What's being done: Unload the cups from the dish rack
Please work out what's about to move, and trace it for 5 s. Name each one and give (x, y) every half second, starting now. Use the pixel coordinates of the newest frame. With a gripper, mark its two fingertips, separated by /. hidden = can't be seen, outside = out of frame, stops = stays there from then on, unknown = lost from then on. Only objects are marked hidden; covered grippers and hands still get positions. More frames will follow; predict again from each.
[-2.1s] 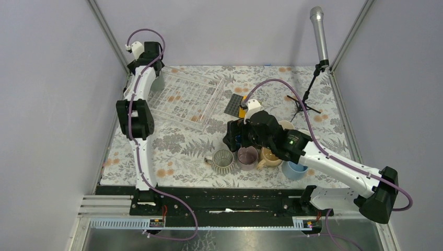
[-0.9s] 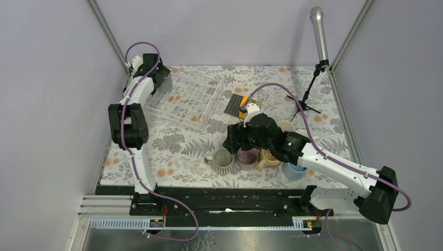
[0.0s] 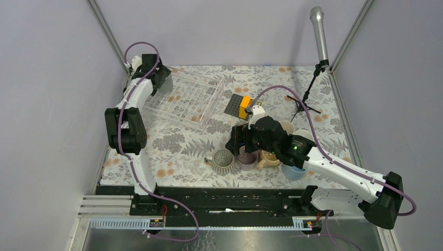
grey-green mug: (163, 82) (162, 80) (162, 80) (164, 83) (169, 89) (176, 93) (184, 91) (187, 91) (186, 91) (186, 91) (186, 95)
robot's left gripper: (156, 89)/(166, 75) (147, 74)/(158, 60) (148, 79)/(160, 67) (151, 84)/(162, 71) (157, 90)/(167, 76) (162, 95)/(171, 79) (174, 96)/(181, 80) (177, 97)/(186, 81) (164, 80)/(176, 66) (170, 85)/(184, 74) (173, 93)/(186, 82)

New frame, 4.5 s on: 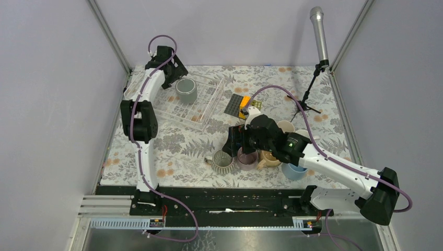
grey-green mug: (186, 91) (186, 95) (186, 98) (186, 98) (186, 99) (186, 99) (182, 99) (176, 96) stops
robot's left gripper: (171, 85)/(185, 75) (173, 94)/(186, 83) (172, 94)/(185, 81) (179, 78)/(197, 74) (179, 87)/(198, 88) (177, 93)/(196, 96) (168, 96)/(187, 100) (166, 87)/(186, 89) (175, 77)/(192, 80) (170, 74)/(183, 76) (177, 78)/(187, 80)

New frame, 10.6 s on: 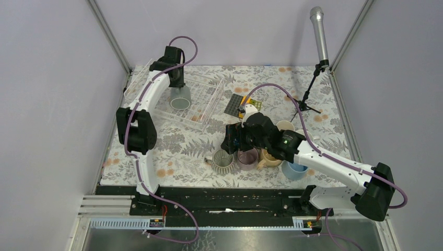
grey-green mug: (180, 98) (182, 94) (186, 90) (200, 91) (219, 108) (223, 119) (225, 123) (228, 124) (232, 123) (234, 123) (237, 123)
robot's left gripper: (176, 86)/(180, 86) (179, 84)/(182, 84) (184, 78)/(187, 78) (196, 78)/(200, 79) (219, 93)/(223, 95) (222, 104)/(225, 107) (225, 108)/(228, 111) (230, 109)/(233, 111) (232, 108)/(235, 111) (235, 107)/(238, 110) (236, 108)/(239, 111)
robot's right gripper: (222, 145)/(239, 140) (223, 126)/(240, 122) (228, 107)/(244, 106) (233, 96)/(248, 95) (238, 99)/(250, 94) (239, 113)/(245, 104) (239, 115)/(239, 107) (237, 120)/(234, 114) (236, 118)/(233, 115) (236, 118)/(233, 118) (235, 119)/(235, 119)

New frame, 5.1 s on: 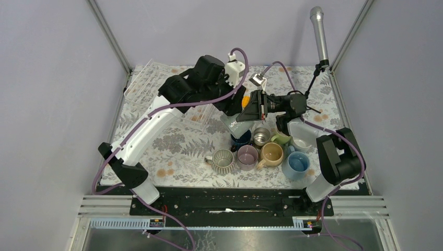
grey-green mug: (237, 123) (237, 121) (247, 124) (259, 127) (284, 131) (317, 137) (327, 152) (325, 160) (323, 164) stops
robot's left gripper: (232, 102)/(242, 111) (226, 90)/(243, 103) (219, 88)/(238, 101) (216, 98)/(235, 109) (218, 99)/(236, 109) (223, 100)/(240, 112) (230, 109)/(246, 121) (233, 111)/(248, 124) stops
robot's right gripper: (235, 119)/(235, 119) (234, 117)/(234, 117) (238, 116)/(238, 116) (250, 121)/(251, 121) (276, 123)/(278, 123) (315, 124)/(317, 125) (327, 139)/(328, 141) (324, 148)/(326, 150) (322, 152)/(323, 153) (321, 151)/(324, 155) (322, 134)/(334, 152)

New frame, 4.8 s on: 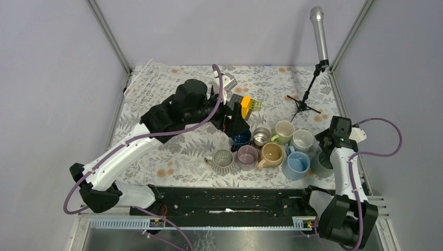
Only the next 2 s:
robot's left gripper: (235, 114)/(250, 127) (232, 111)/(249, 124) (213, 99)/(232, 107) (203, 101)/(223, 105) (196, 94)/(217, 94)
robot's right gripper: (321, 140)/(330, 154) (322, 127)/(336, 144) (281, 115)/(299, 126) (245, 104)/(265, 108) (238, 94)/(258, 95)

